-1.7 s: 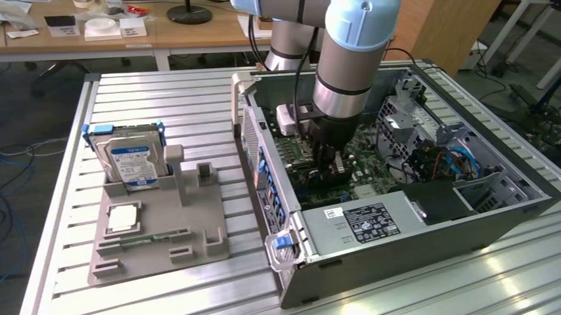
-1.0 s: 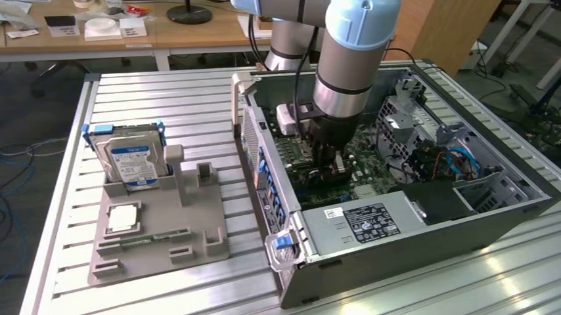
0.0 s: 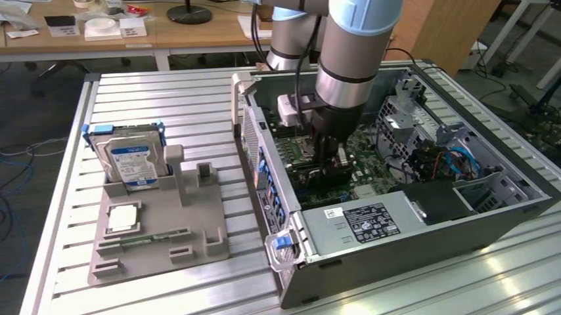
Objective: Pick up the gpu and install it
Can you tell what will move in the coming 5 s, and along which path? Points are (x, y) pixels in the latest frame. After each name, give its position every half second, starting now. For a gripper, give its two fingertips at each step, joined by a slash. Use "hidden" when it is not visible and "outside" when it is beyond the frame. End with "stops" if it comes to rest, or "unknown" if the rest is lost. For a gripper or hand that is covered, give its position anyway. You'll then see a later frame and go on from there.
gripper: (318, 164)/(323, 177) (318, 161)/(324, 174) (319, 158)/(325, 171) (320, 156)/(326, 169) (320, 156)/(326, 169) (320, 155)/(326, 168) (322, 147)/(328, 160) stops

